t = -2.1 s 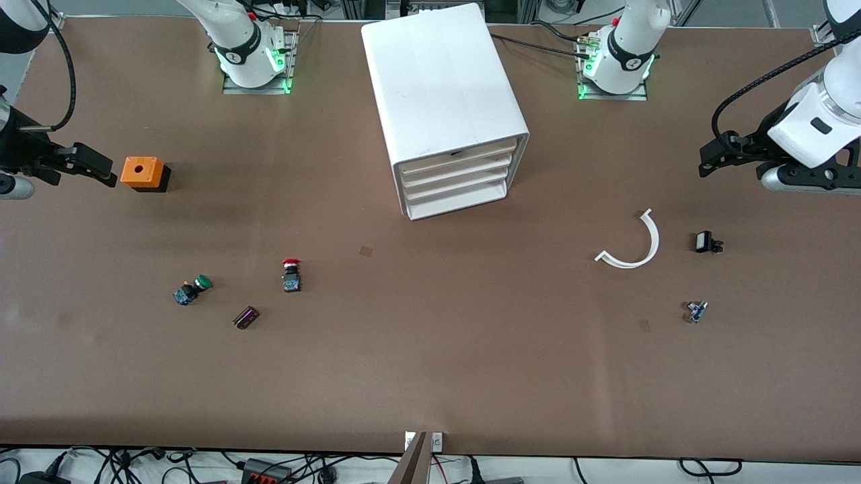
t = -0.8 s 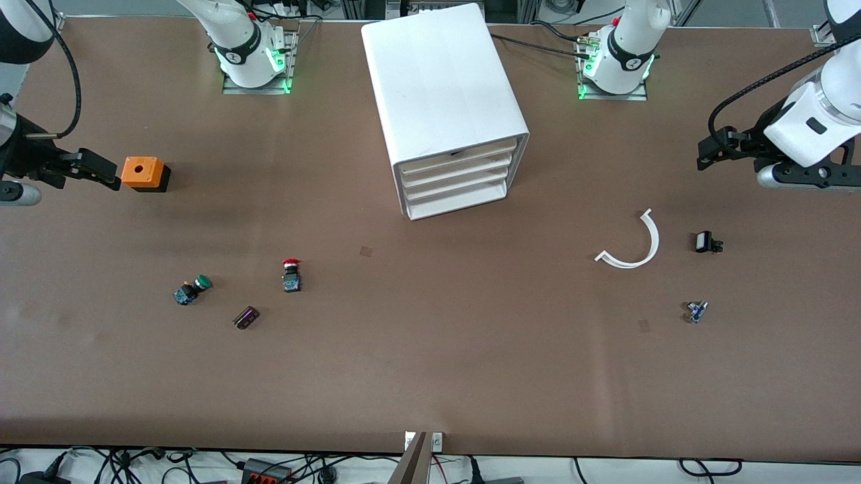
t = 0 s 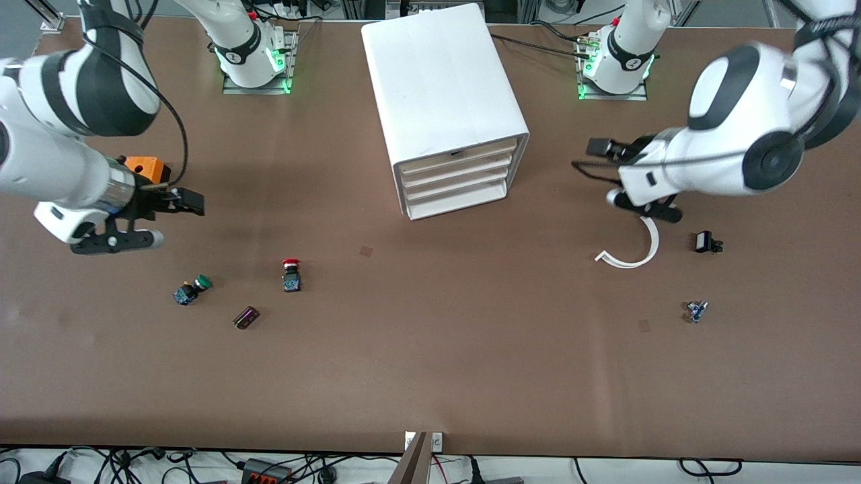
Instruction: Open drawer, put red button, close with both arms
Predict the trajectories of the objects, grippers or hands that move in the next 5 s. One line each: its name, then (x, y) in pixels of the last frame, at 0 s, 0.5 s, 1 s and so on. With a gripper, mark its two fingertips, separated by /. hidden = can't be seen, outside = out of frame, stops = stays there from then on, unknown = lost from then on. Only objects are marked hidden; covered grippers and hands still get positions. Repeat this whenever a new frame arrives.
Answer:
white drawer: (451, 132) (451, 132) (451, 132) (451, 132) (451, 132) (451, 132) (454, 146) (459, 168) (464, 190) stops
robot's left gripper: (588, 152)/(628, 164) (534, 182)/(555, 200) (507, 180)/(514, 200) (483, 172)/(487, 187) (474, 169)/(475, 177) (470, 163)/(471, 168) (476, 177)/(477, 179) (488, 212)/(488, 214) (499, 227)/(502, 233) (537, 219)/(559, 230) (592, 203)/(629, 212)
robot's right gripper: (157, 217)/(202, 212) (222, 254)/(264, 244) (252, 272)/(292, 262) (264, 280)/(301, 271) (271, 281)/(306, 273) (274, 282)/(307, 274) (277, 282)/(297, 277) (276, 297)/(292, 292) (318, 291)/(336, 283) (399, 245)/(415, 234) (436, 221)/(452, 212)

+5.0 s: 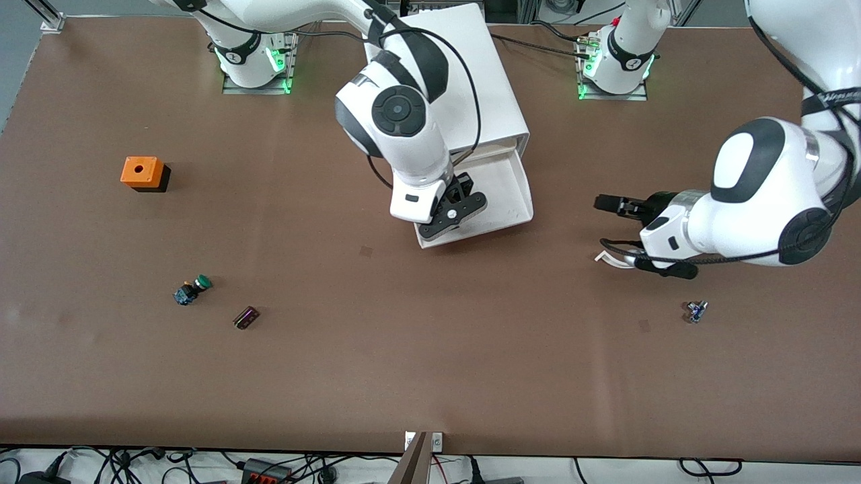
red push button: hidden hidden hidden hidden (463, 211) (463, 211) (462, 210) (457, 192) hidden hidden hidden
white drawer: (465, 195) (465, 195) (465, 195) (465, 195) (465, 195) (465, 195) (465, 194) (460, 175) (456, 154) (451, 133) (451, 132)
robot's left gripper: (596, 202)/(633, 212) (636, 205)/(682, 214) (637, 209)/(683, 218) (632, 209)/(678, 217) (614, 232)/(660, 236) (518, 262)/(559, 256) (479, 257)/(516, 249) (455, 227)/(491, 217) (440, 195)/(475, 185) (440, 188)/(474, 178) (478, 209)/(516, 195)
robot's right gripper: (437, 221)/(453, 211) (455, 215)/(471, 208) (455, 217)/(471, 209) (446, 221)/(480, 207) (361, 256)/(407, 248) (213, 291)/(261, 289) (139, 287)/(187, 289) (85, 269)/(136, 271) (48, 222)/(103, 223) (40, 207)/(95, 209) (50, 196)/(104, 198)

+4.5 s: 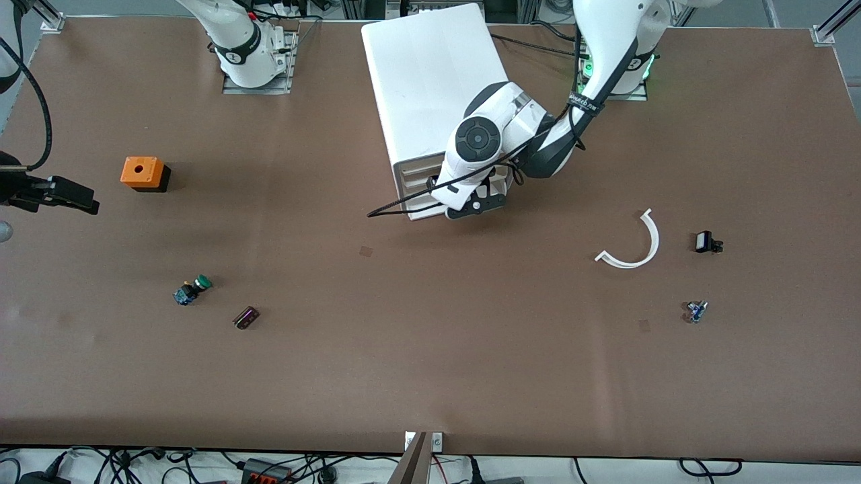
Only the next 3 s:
robot's left gripper: (440, 188)/(475, 178) (484, 212)/(522, 197) (597, 241)/(642, 232) (686, 210)/(738, 213) (736, 187)/(792, 192) (736, 177)/(793, 184) (732, 169)/(789, 176)
robot's right gripper: (39, 207)/(95, 209) (52, 194)/(105, 196) (58, 183)/(111, 184) stops

